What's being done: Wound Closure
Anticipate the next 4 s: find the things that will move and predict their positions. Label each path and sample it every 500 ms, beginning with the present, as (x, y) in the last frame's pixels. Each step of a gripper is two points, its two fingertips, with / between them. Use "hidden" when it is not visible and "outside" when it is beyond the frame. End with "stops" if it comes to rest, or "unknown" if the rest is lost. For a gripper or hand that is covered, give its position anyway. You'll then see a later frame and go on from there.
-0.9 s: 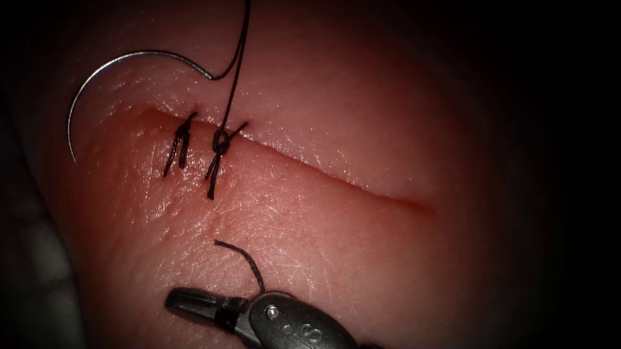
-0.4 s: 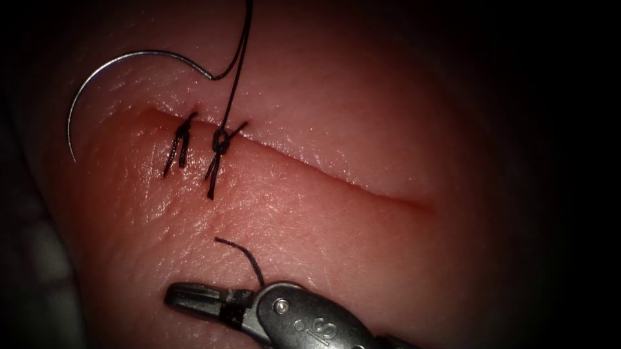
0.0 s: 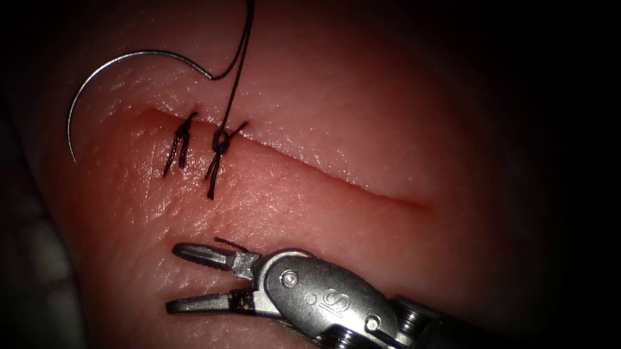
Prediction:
robot gripper: (175, 249)/(168, 307) (179, 188)/(180, 263) (183, 177)/(187, 245) (188, 165)/(194, 228) (191, 160)/(199, 211) (192, 182)/(193, 194) (190, 192)/(190, 204) (194, 181)/(193, 193) (184, 198)/(183, 208)

